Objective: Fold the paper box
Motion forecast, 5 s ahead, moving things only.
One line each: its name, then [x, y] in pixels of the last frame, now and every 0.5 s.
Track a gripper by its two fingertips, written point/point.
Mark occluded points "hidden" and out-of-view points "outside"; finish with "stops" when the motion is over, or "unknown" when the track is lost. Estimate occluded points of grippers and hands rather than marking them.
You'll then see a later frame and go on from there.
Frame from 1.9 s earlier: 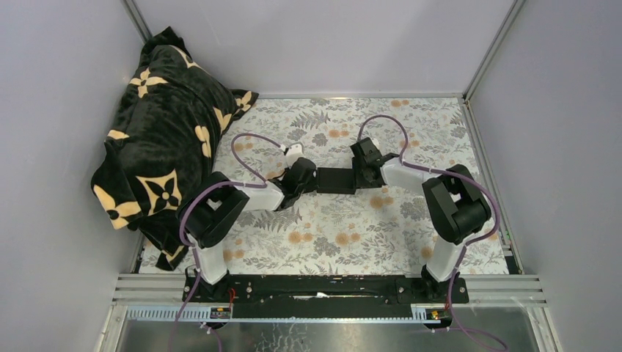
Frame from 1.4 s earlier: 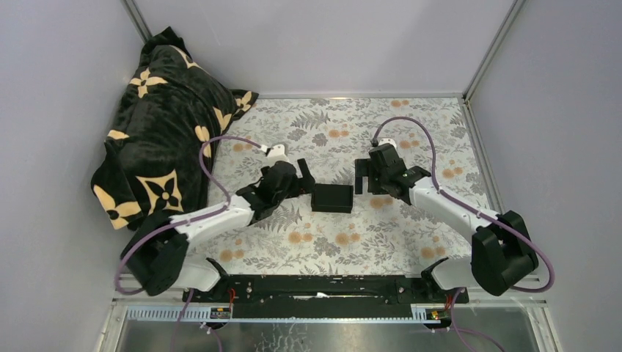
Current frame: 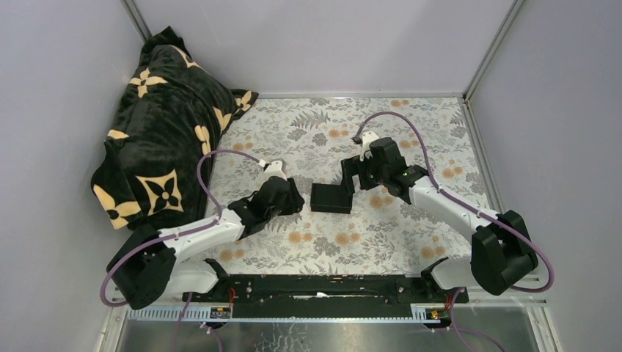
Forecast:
robot's left gripper: [294, 201]/[303, 200] [290, 207]/[299, 206] [290, 208]/[298, 207] [305, 212]/[306, 212] [317, 218]/[317, 218] [327, 215]/[327, 215] [329, 209]/[329, 209] [325, 201]/[325, 201] [324, 197]/[324, 197] [323, 199]/[323, 199] [319, 202]/[319, 202]
robot's right gripper: [342, 185]/[365, 176] [332, 202]/[343, 181] [326, 201]/[334, 178] [323, 203]/[331, 181] [324, 177]/[338, 161] [342, 168]/[347, 164] [348, 186]/[352, 183] [352, 199]/[356, 196] [351, 202]/[355, 199] [346, 198]/[350, 196] [341, 198]/[346, 196]

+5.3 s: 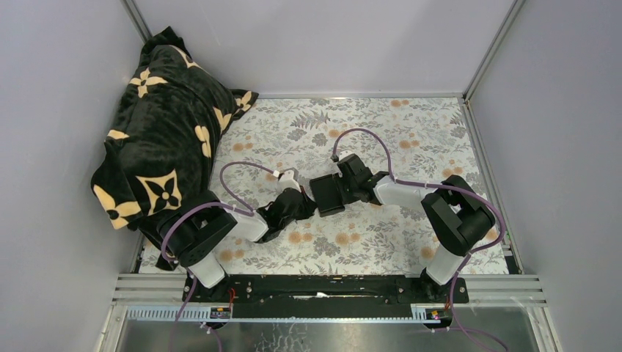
robot's left gripper: [318, 203]/[318, 203] [318, 205]/[318, 205] [305, 198]/[305, 198] [311, 189]/[311, 189] [317, 179]/[317, 179] [321, 174]/[321, 174] [322, 174]/[322, 174] [316, 181]/[316, 181] [331, 201]/[331, 201] [332, 205]/[332, 205] [325, 201]/[325, 201]
robot's right gripper: [340, 198]/[344, 197] [345, 196]/[351, 194] [346, 183]/[353, 181] [341, 183]/[347, 181] [341, 181]/[347, 179] [346, 182]/[352, 180] [346, 187]/[352, 185] [338, 177]/[345, 175] [316, 172]/[323, 168] [318, 175]/[326, 171] [325, 171]/[334, 167]

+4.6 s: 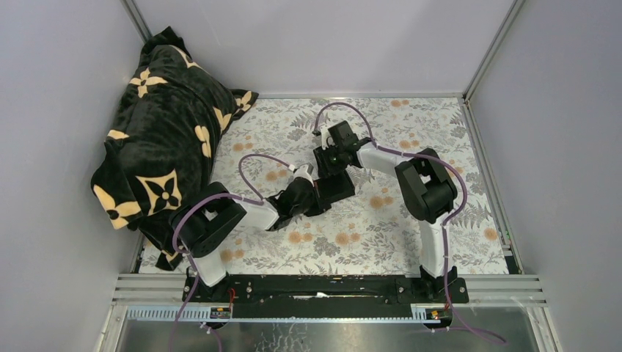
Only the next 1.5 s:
robot's left gripper: [329, 204]/[329, 204] [322, 202]/[322, 202] [299, 187]/[318, 185] [239, 179]/[263, 169]
robot's right gripper: [320, 175]/[328, 171] [326, 169]/[339, 165] [341, 161]/[364, 155] [367, 171]/[393, 168]

